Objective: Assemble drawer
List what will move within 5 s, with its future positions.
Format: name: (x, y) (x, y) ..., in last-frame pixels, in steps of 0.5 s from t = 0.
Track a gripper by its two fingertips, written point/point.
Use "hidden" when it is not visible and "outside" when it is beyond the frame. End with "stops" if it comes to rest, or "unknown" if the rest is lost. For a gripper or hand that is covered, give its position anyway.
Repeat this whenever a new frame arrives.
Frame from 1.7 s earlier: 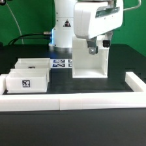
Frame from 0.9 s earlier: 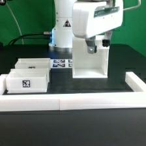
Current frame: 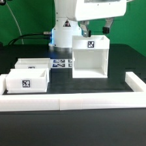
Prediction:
white drawer housing box: (91, 57) (91, 57) (91, 57) (91, 57) (91, 57) (90, 56) (90, 56) (89, 56) (90, 58) (95, 64) (101, 70)
robot gripper: (89, 37)/(105, 34) (90, 36)/(109, 33) (92, 35)/(113, 33) (92, 37)/(115, 36) (93, 40)/(115, 40) (97, 41)/(112, 40) (102, 41)/(109, 41) (104, 41)/(107, 41) (105, 42)/(108, 42) (110, 46)/(114, 46) (118, 51)/(122, 50)

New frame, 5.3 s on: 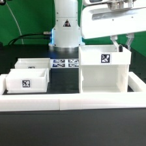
white drawer housing box: (104, 73) (102, 72) (104, 70) (106, 69) (111, 68) (115, 68) (120, 71) (120, 72) (121, 72) stops
robot gripper: (121, 52)/(126, 52) (122, 51)/(127, 51) (122, 51)/(127, 51) (123, 51)/(127, 51) (125, 50)/(129, 52) (127, 51)/(129, 53) (130, 55)/(133, 58) (130, 56)/(136, 60) (131, 56)/(139, 62) (129, 55)/(140, 60) (121, 48)/(137, 50)

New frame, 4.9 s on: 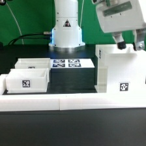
robot gripper: (123, 49)/(137, 51) (117, 46)/(135, 45) (101, 42)/(129, 37) (84, 42)/(113, 37) (65, 43)/(95, 39) (54, 49)/(83, 45) (45, 56)/(73, 53) (36, 63)/(62, 61) (34, 66)/(60, 64) (29, 71)/(55, 70) (31, 75)/(56, 74)

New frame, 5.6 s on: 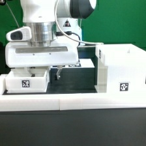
white drawer with knob: (27, 81) (25, 80) (27, 78) (32, 75) (41, 74) (51, 74) (57, 74) (60, 75) (63, 77) (70, 80) (70, 82)
robot gripper: (34, 81)/(56, 80) (40, 81)/(49, 80) (45, 78)/(49, 78) (50, 74)/(54, 74) (58, 73)/(62, 72) (66, 71)/(69, 71) (69, 71)/(72, 70) (66, 73)/(69, 71) (64, 75)/(66, 73) (65, 76)/(66, 74) (65, 78)/(65, 76)

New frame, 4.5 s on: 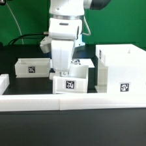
white drawer with knob: (70, 80) (70, 82) (65, 82) (64, 82) (59, 82) (61, 82) (66, 82) (72, 83) (79, 83) (80, 83) (84, 86)
robot gripper: (65, 76)/(66, 74) (65, 78)/(65, 76) (60, 78)/(61, 76) (59, 78)/(60, 76) (54, 78)/(56, 76) (57, 79)/(58, 77) (60, 81)/(61, 78) (65, 81)/(66, 79) (70, 81)/(70, 79) (71, 82)/(71, 80) (73, 84)/(73, 82)

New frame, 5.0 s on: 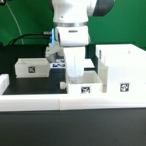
white drawer with knob: (84, 86) (86, 86) (87, 86) (88, 87) (89, 87) (89, 87) (90, 86) (94, 86) stops
robot gripper: (73, 84)/(73, 82) (74, 85)/(74, 83) (76, 85)/(75, 83) (78, 85)/(77, 83) (79, 86)/(79, 83) (80, 86)/(79, 83) (80, 86)/(80, 83) (83, 85)/(83, 82) (84, 86)/(82, 77) (82, 78)/(81, 68) (73, 75)/(73, 65)

